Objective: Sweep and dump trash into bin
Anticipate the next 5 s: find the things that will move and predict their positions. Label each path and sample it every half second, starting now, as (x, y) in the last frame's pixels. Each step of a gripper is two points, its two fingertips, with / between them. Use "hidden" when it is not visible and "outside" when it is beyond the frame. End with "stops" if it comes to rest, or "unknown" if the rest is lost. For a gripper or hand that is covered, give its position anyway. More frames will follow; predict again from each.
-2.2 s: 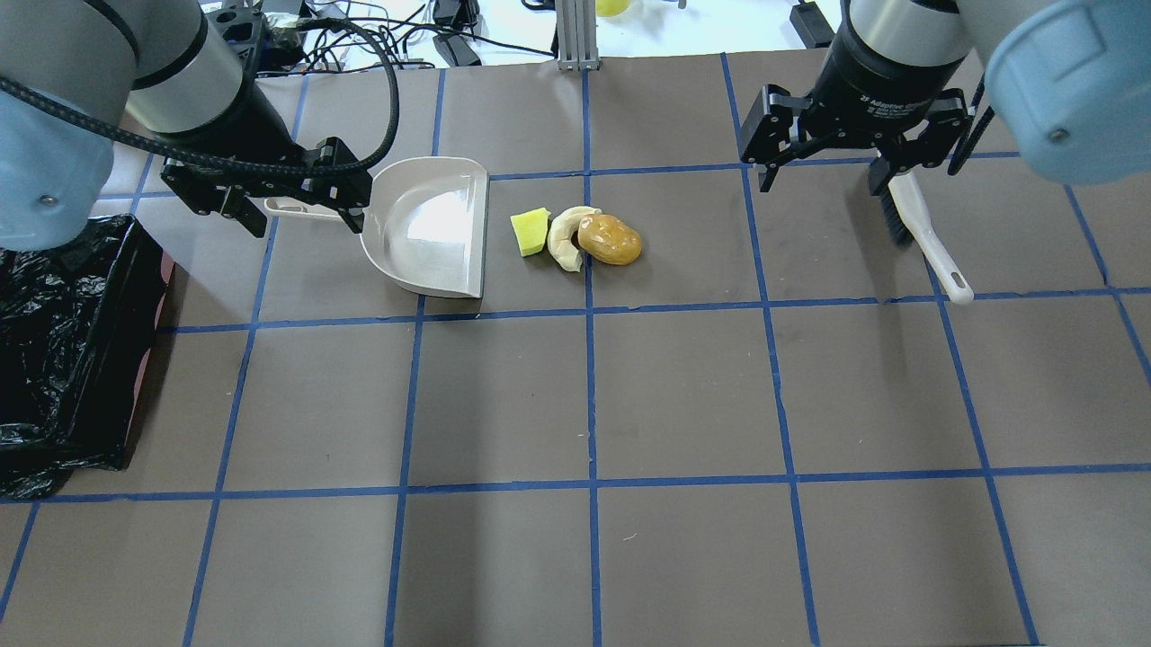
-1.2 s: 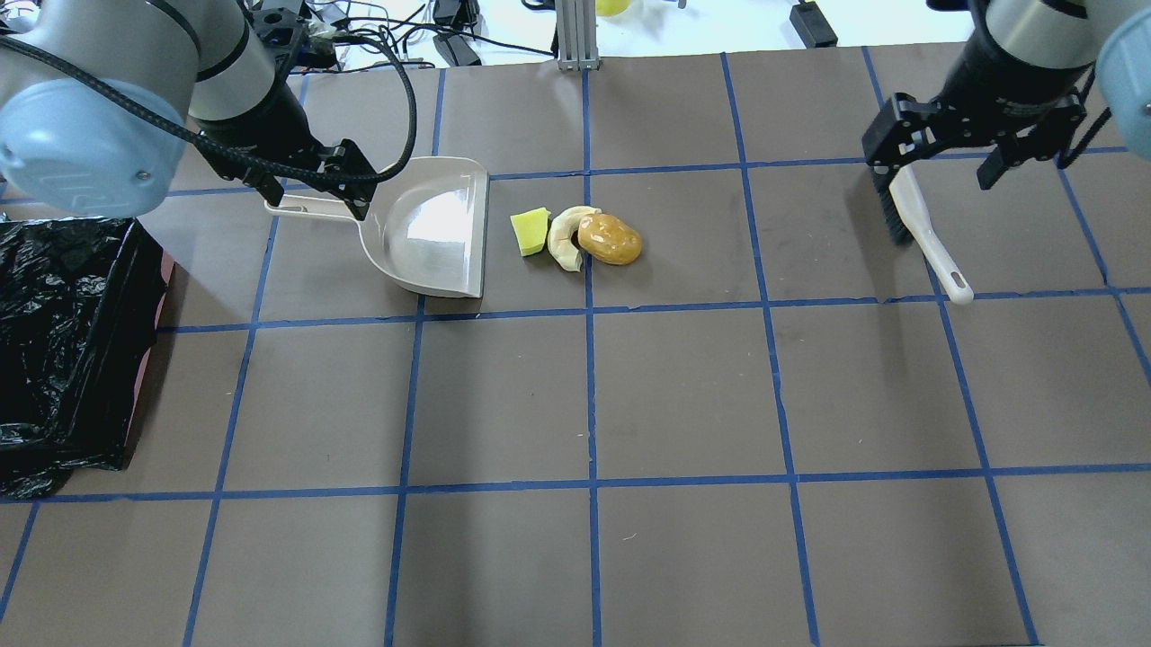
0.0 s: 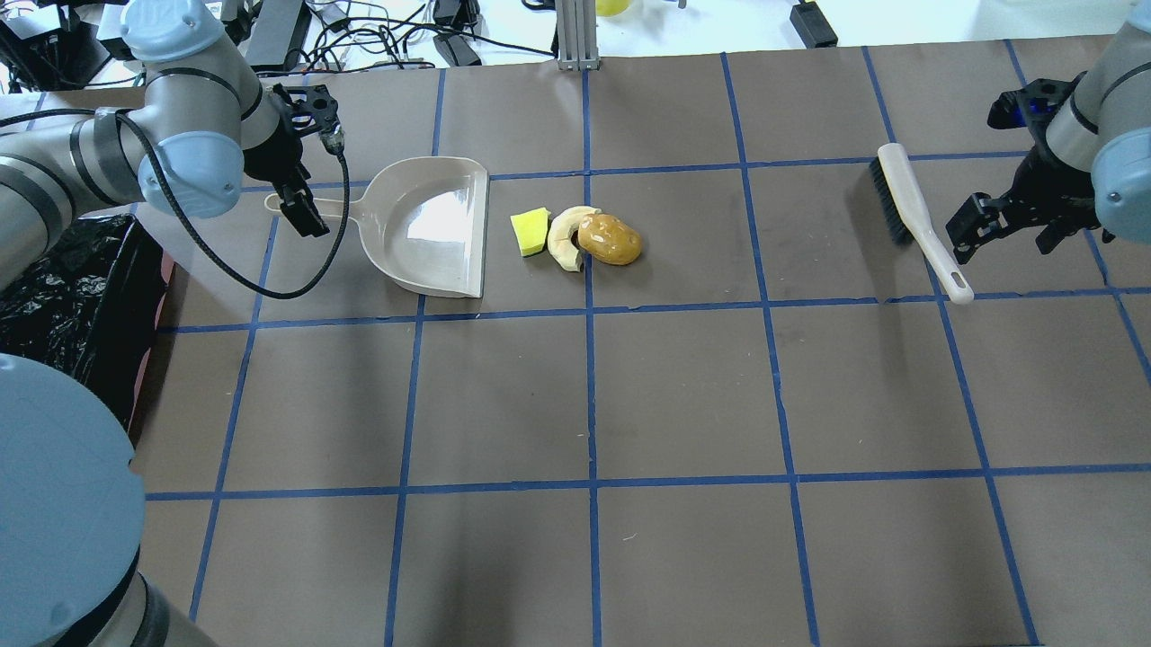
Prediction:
white brush with black bristles: (917, 217) (917, 217) (917, 217) (917, 217) (917, 217) (917, 217) (915, 217) (874, 208) (831, 198) (778, 206) (716, 236)
robot's left gripper: (307, 184)/(324, 234) (322, 188)/(323, 240) (328, 191)/(325, 242) (329, 197)/(327, 236) (329, 206)/(328, 225) stops
robot's right gripper: (962, 256)/(1039, 247) (944, 266)/(1013, 254) (928, 274)/(993, 263) (926, 277)/(983, 268) (927, 279)/(976, 271) (929, 282)/(971, 276) (932, 283)/(967, 277) (939, 273)/(957, 270) (873, 256)/(891, 254) (763, 269)/(782, 270) (676, 306)/(695, 308)

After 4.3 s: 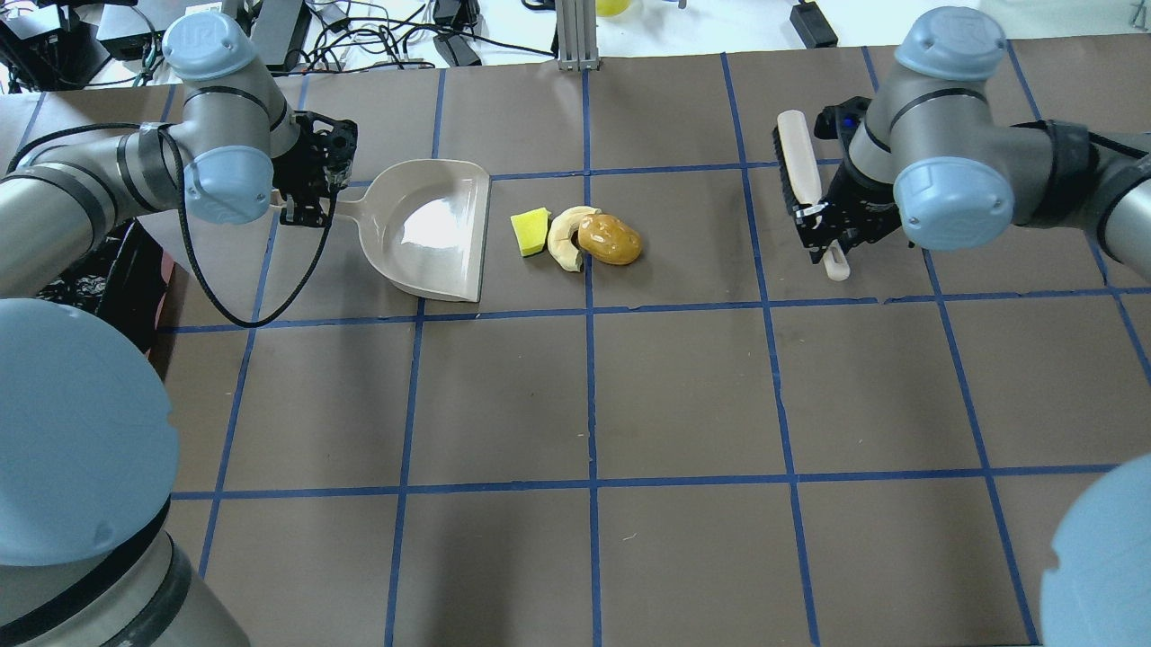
white brush with black bristles: (808, 192) (745, 222) (683, 252) (636, 271) (588, 261) (541, 248) (500, 240) (460, 244) (420, 249) (413, 237) (417, 219)
yellow sponge piece: (529, 230) (529, 230) (529, 230) (528, 230) (501, 221) (465, 211) (439, 203) hidden hidden hidden hidden
pale curved pastry: (568, 237) (568, 237) (568, 237) (566, 237) (535, 232) (496, 224) (469, 219) hidden hidden hidden hidden
brown bread roll: (610, 239) (609, 239) (608, 239) (599, 239) (559, 233) hidden hidden hidden hidden hidden hidden
robot's right gripper: (817, 257)/(836, 256) (708, 288)/(727, 290) (657, 322)/(677, 325) (625, 338)/(644, 342) (575, 327)/(594, 331) (529, 312)/(547, 316) (491, 303)/(509, 308) (446, 299)/(463, 305) (397, 306)/(416, 312) (368, 311)/(386, 318) (385, 278)/(404, 286)

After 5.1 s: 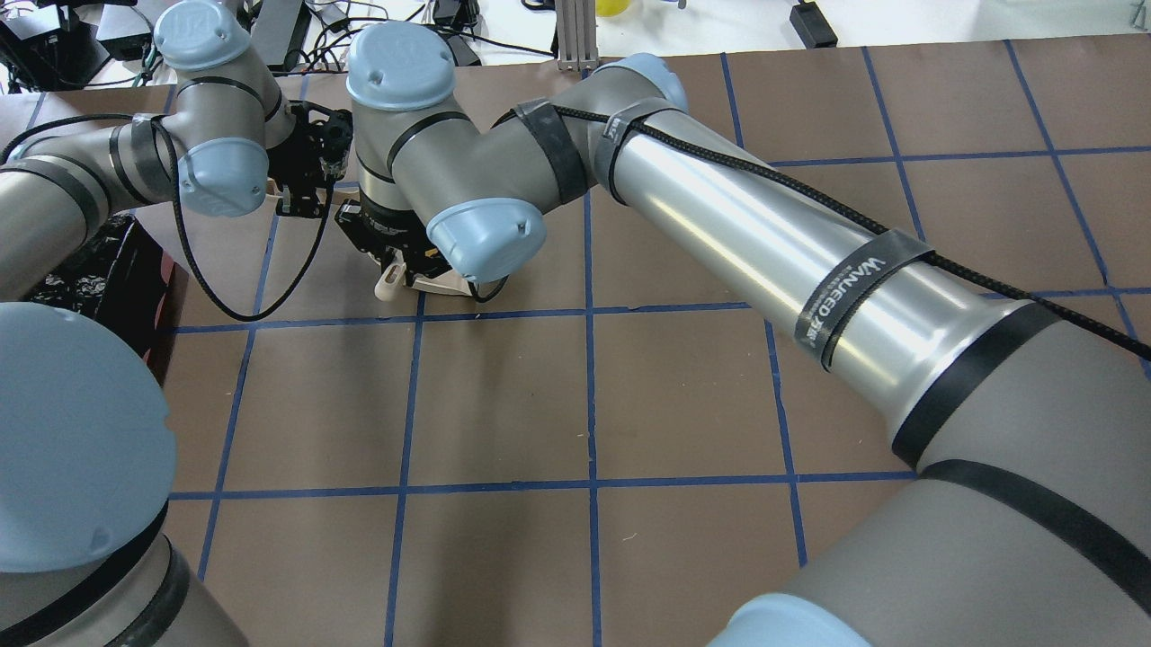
beige dustpan: (406, 219) (385, 205) (364, 190) (271, 183) (107, 213) (0, 243) hidden hidden hidden hidden hidden
white brush with black bristles: (417, 216) (568, 179) (718, 142) (857, 147) (917, 190) (942, 214) (937, 214) (932, 216) (927, 220) (926, 224) (931, 243)
yellow sponge piece: hidden hidden (347, 169) (267, 167) (97, 188) hidden hidden hidden hidden hidden hidden
pale curved pastry: hidden hidden (376, 190) (290, 190) (113, 218) (0, 252) hidden hidden (92, 315) stops
brown bread roll: hidden hidden (371, 199) (278, 206) (95, 247) hidden hidden hidden hidden hidden hidden
robot's left gripper: (327, 198)/(324, 217) (330, 199)/(327, 218) (307, 198)/(305, 217) (184, 190)/(180, 211) outside outside outside outside outside outside outside
robot's right gripper: (395, 271)/(414, 279) (496, 227)/(516, 234) (688, 190)/(711, 192) (863, 215)/(887, 216) (932, 265)/(954, 264) (958, 279)/(979, 277) (952, 279)/(972, 278) (943, 280)/(963, 279) (941, 284)/(960, 283) (941, 287)/(960, 286) (935, 288)/(969, 286)

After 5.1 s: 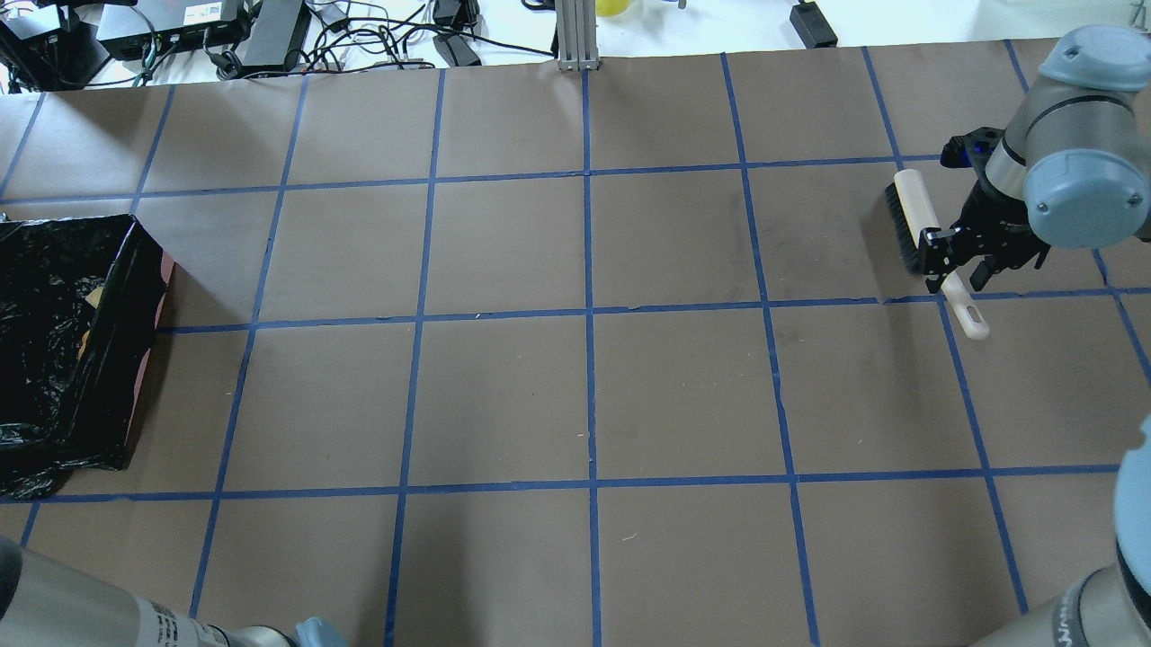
beige dustpan: hidden hidden hidden (0, 144) (131, 142) (281, 174) (347, 180) (394, 195) (417, 209) (417, 222) (410, 227)
robot's left gripper: outside outside outside outside (37, 38)/(16, 58) (182, 118)/(173, 141) (275, 161)/(275, 182) (324, 192)/(325, 212) (337, 201)/(336, 221) (338, 207)/(336, 226) (330, 209)/(326, 228)
robot's right gripper: (933, 287)/(972, 285) (938, 261)/(1010, 257) (989, 177)/(1078, 171) (903, 141)/(1000, 132) (840, 162)/(934, 150) (806, 188)/(895, 182) (806, 192)/(896, 187) (807, 193)/(897, 188) (807, 193)/(897, 187) (807, 193)/(896, 188) (810, 202)/(899, 197)

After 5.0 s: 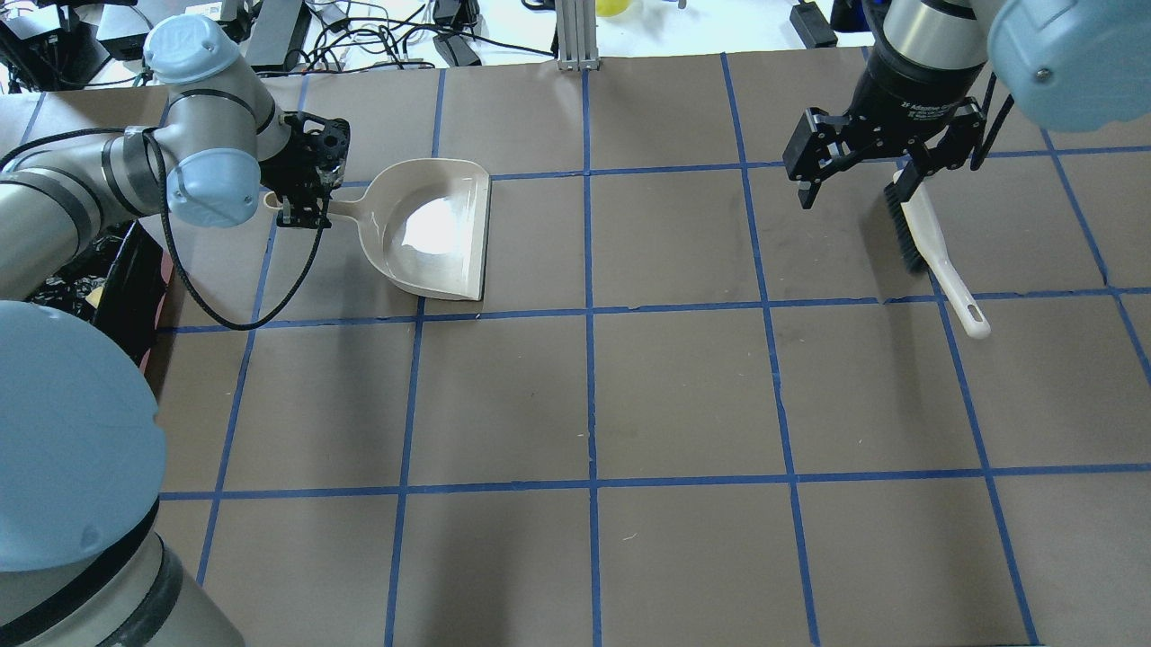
robot's left gripper: (330, 209)/(327, 228) (330, 214)/(327, 234) (327, 199)/(321, 238) (298, 184)/(302, 227) (243, 191)/(266, 238) (199, 222)/(263, 258) (217, 239)/(305, 243) (238, 216)/(329, 213) (227, 203)/(319, 194) (228, 199)/(320, 189) (237, 198)/(327, 193)
robot's right gripper: (808, 202)/(897, 196) (821, 203)/(914, 198) (822, 199)/(915, 194) (824, 196)/(919, 191) stops

